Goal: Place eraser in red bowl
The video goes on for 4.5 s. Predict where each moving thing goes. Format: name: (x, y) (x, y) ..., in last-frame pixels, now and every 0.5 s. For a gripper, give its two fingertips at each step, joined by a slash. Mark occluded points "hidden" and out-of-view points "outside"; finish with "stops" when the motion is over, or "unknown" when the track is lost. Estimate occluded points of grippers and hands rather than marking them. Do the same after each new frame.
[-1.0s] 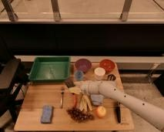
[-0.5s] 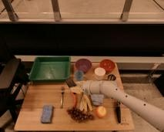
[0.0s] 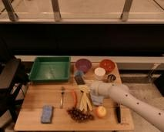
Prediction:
dark rectangular eraser: (80, 81) (100, 77) (104, 76) (108, 75) (123, 73) (126, 68) (122, 64) (116, 60) (109, 59) (107, 60)
robot's right gripper: (82, 84)/(83, 84) (102, 81)/(103, 80) (106, 80)/(106, 80) (109, 80)/(110, 79) (124, 78)/(125, 78) (127, 73)/(128, 73) (125, 67)/(126, 67) (116, 64)/(120, 63) (108, 63)/(116, 61) (106, 64)/(117, 60)

